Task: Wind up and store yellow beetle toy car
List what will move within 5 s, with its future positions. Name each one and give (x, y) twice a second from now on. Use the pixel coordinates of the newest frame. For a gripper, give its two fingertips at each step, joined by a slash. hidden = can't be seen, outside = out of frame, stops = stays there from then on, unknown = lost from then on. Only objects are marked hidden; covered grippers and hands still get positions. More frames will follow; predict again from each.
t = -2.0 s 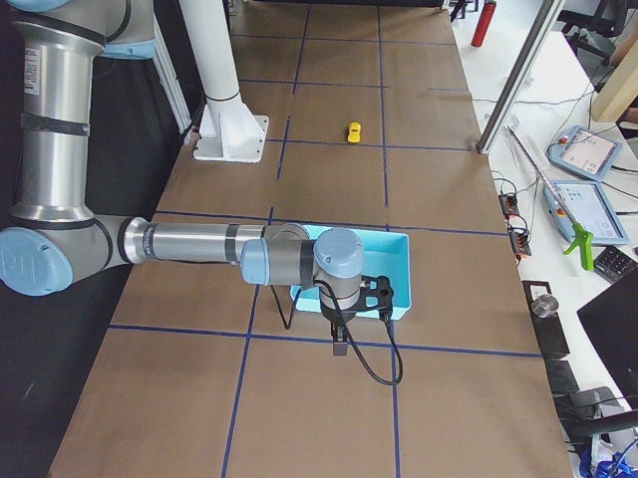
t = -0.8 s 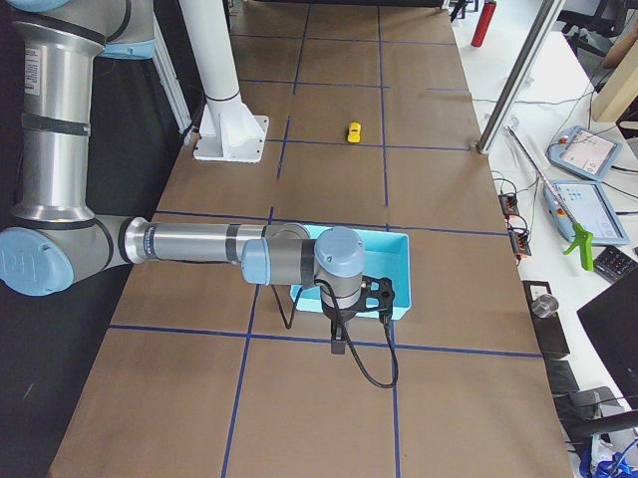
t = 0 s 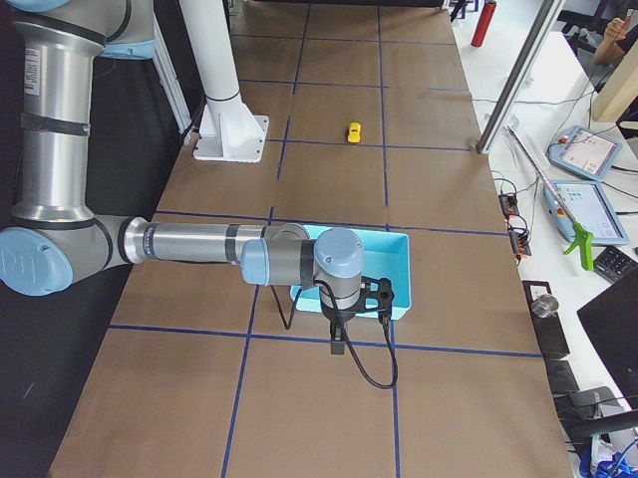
robot's left gripper: outside (369, 15)/(358, 20) (357, 61)/(338, 63) (349, 100)/(327, 102) (348, 119)/(326, 121) (350, 120)/(327, 119) (357, 123)/(335, 120) (363, 129)/(341, 126) (364, 135)/(343, 133) (361, 137)/(341, 135) (357, 137)/(346, 136)

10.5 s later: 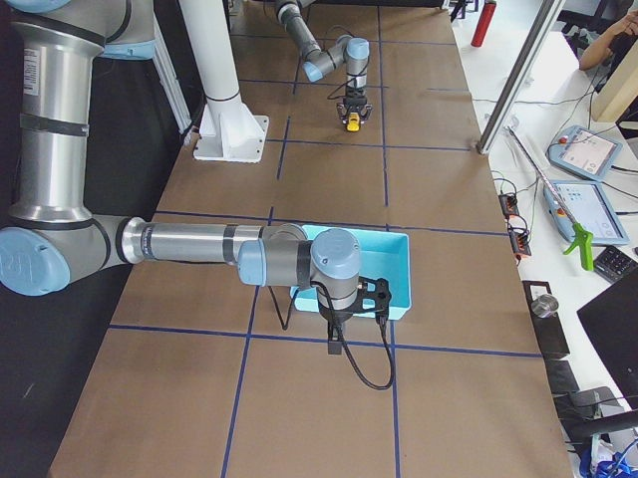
yellow beetle toy car: (353, 122) (353, 118) (354, 115) (353, 114) (353, 113) (348, 149) (345, 182) (343, 211) (342, 224) (342, 224) hidden
robot's left gripper: (357, 127)/(345, 127) (357, 123)/(346, 123) (357, 120)/(346, 119) (356, 118)/(345, 118) (357, 118)/(344, 117) (361, 116)/(341, 114) (361, 116)/(341, 114) (361, 116)/(341, 114) (363, 112)/(343, 110) (379, 83)/(359, 85) (390, 57)/(371, 60)

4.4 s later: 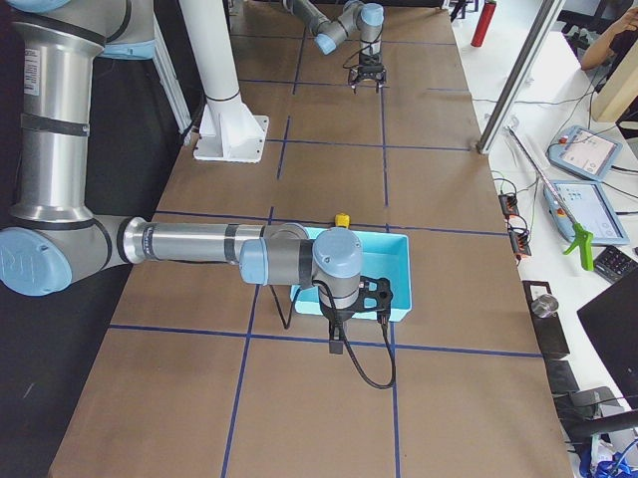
robot's left gripper: (375, 90)/(355, 91) (390, 60)/(371, 63) (393, 36)/(377, 41) (385, 2)/(374, 9) outside outside stops
robot's right gripper: (340, 310)/(337, 346) (339, 307)/(338, 342) (341, 286)/(342, 320) (348, 234)/(356, 263) (357, 197)/(376, 218) (349, 180)/(375, 193) (336, 181)/(364, 189) (334, 200)/(361, 203) (327, 210)/(354, 212) stops

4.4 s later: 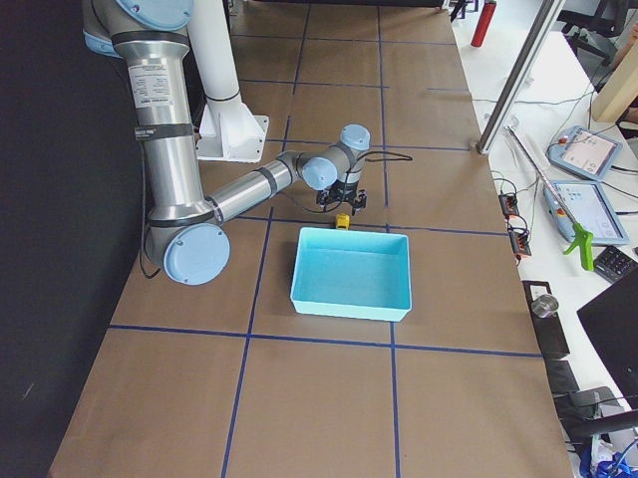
yellow beetle toy car: (342, 224) (342, 224) (342, 224) (342, 224) (342, 224) (343, 216) (344, 202) (346, 189) (347, 219) (348, 255) (348, 283)
robot's right gripper: (326, 212)/(352, 214) (327, 214)/(353, 216) (324, 217)/(350, 220) (326, 222)/(351, 224) (326, 224)/(352, 227) (333, 224)/(346, 225) (333, 211)/(346, 212) (338, 186)/(352, 187) (338, 219)/(353, 220) (333, 256)/(349, 257) (341, 281)/(356, 282)

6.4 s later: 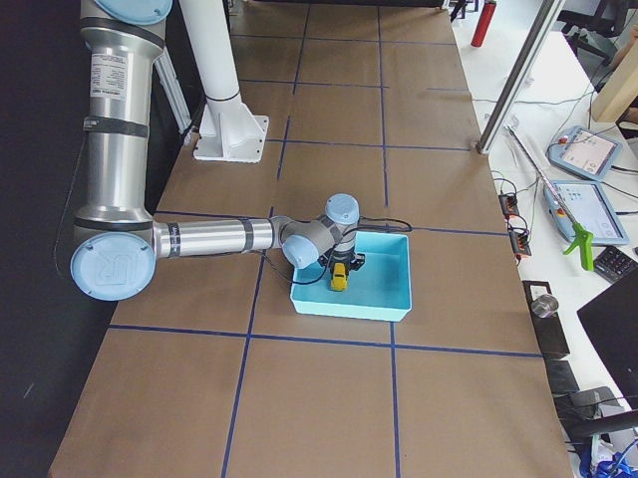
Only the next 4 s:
robot's right gripper: (333, 271)/(347, 273) (327, 269)/(354, 271) (330, 264)/(359, 270) (336, 266)/(365, 282) (327, 285)/(341, 317) (318, 303)/(320, 339) (328, 306)/(327, 342) (329, 310)/(329, 346) (326, 312)/(325, 348)

